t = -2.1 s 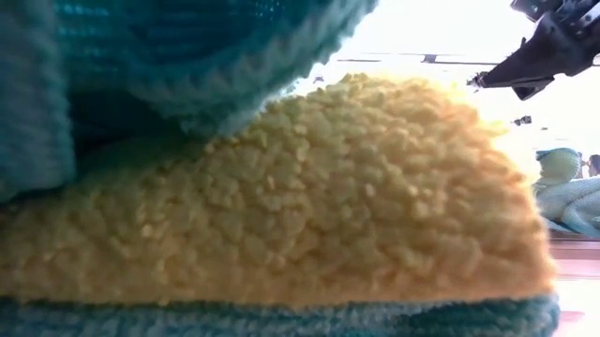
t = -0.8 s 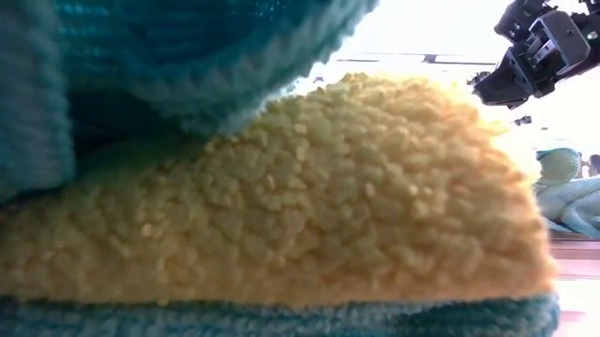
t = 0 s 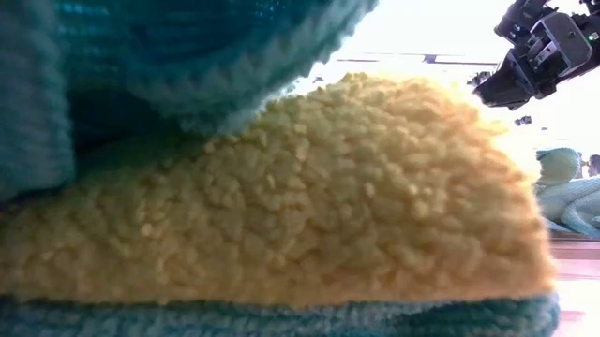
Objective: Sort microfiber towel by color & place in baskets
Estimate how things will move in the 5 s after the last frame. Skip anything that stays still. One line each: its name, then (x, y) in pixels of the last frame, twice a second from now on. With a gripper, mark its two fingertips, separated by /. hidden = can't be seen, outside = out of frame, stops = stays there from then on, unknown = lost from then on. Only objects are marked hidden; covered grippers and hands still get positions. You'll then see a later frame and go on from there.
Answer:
blue microfiber towel: hidden (295, 98) (315, 87) (325, 96) (362, 94) (446, 84) (537, 98) (548, 118) (560, 138) (568, 151) (570, 159)
robot's left gripper: (239, 170)/(246, 170) (273, 92)/(273, 92) (326, 26)/(326, 26) outside (354, 10)/(358, 4) (322, 31)/(326, 24) (279, 68)/(282, 61) (236, 81)/(239, 72) (235, 84)/(238, 75) (235, 84)/(237, 76) (229, 98)/(232, 90)
robot's right gripper: (456, 107)/(456, 107) (437, 65)/(437, 65) (392, 0)/(394, 11) (340, 46)/(347, 52) (358, 58)/(359, 59) (438, 9)/(438, 9) (523, 46)/(523, 46) (592, 168)/(592, 168) outside outside (568, 138)/(565, 140)

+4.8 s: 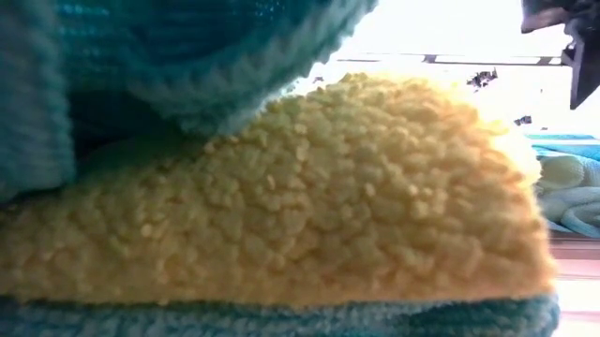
blue microfiber towel: (568, 154) (572, 167) (570, 146) (568, 151) (573, 163) stops
robot's right gripper: (574, 105)/(570, 111) (595, 206)/(594, 206) (553, 121)/(553, 121) (562, 134)/(562, 134) (598, 173)/(596, 177) (504, 104)/(506, 107) (482, 162)/(490, 160) (462, 188)/(470, 187) (456, 176)/(457, 176) (440, 155)/(443, 155) (434, 195)/(445, 191)

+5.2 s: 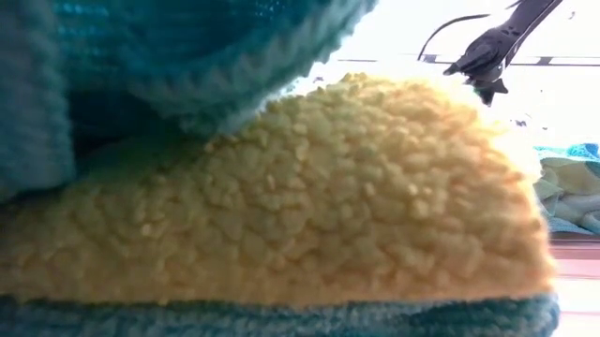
yellow microfiber towel: hidden hidden hidden (340, 94) (335, 94) (328, 92) (315, 96) (305, 101) hidden hidden hidden
robot's left gripper: (239, 99)/(245, 88) (240, 98)/(245, 87) (253, 65)/(258, 51) (283, 31)/(288, 15) (338, 38)/(348, 26) (346, 34)/(346, 33) outside outside outside outside (156, 36)/(156, 36)
robot's right gripper: (440, 204)/(445, 202) (433, 154)/(434, 154) (394, 83)/(394, 83) (352, 54)/(352, 54) (341, 51)/(341, 51) (342, 53)/(344, 57) (375, 106)/(380, 106) (402, 143)/(408, 142) (411, 157)/(417, 157) (411, 157)/(417, 157) (401, 150)/(408, 150)

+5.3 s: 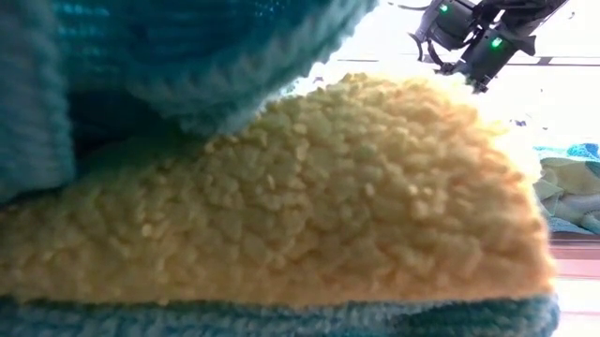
robot's left gripper: (169, 95)/(169, 95) (167, 158)/(167, 158) (159, 180)/(162, 178) (144, 130)/(147, 124) (131, 111)/(132, 104) (97, 126)/(96, 121) (135, 110)/(133, 106) (174, 64)/(172, 57) (187, 41)/(186, 32) stops
robot's right gripper: (400, 150)/(407, 150) (399, 149)/(406, 150) (400, 149)/(406, 150) (400, 149)/(406, 150) (400, 150)/(407, 151) (401, 149)/(408, 149) (390, 164)/(398, 164) (398, 193)/(413, 191) (410, 220)/(413, 219) (415, 156)/(416, 156) (429, 78)/(429, 79)

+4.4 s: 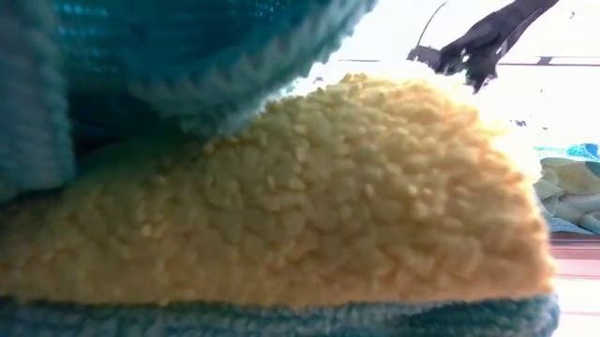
blue microfiber towel: hidden hidden (458, 62) (497, 50) (510, 49) (531, 104) (551, 147) (557, 164) (560, 153) stops
robot's left gripper: (187, 43)/(186, 35) (187, 43)/(186, 35) (187, 45)/(186, 37) (189, 52)/(188, 45) (189, 53)/(188, 45) (189, 53)/(188, 45) (189, 52)/(188, 45) (188, 53)/(188, 46) (188, 54)/(188, 46) (188, 54)/(188, 46) (200, 47)/(202, 41)
robot's right gripper: (413, 173)/(414, 173) (427, 91)/(427, 91) (439, 19)/(439, 19) outside outside (483, 82)/(483, 82) (499, 175)/(499, 175) (491, 202)/(496, 206) (495, 142)/(500, 151) (484, 119)/(490, 123) (438, 115)/(442, 121)

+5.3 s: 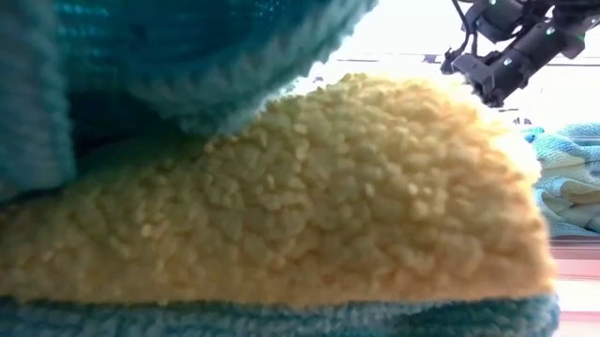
robot's left gripper: (221, 43)/(225, 38) (276, 97)/(284, 94) (294, 167)/(302, 167) (290, 201)/(296, 202) (291, 161)/(291, 161) (252, 29)/(252, 29) outside outside (12, 43)/(12, 43) outside (70, 61)/(70, 61)

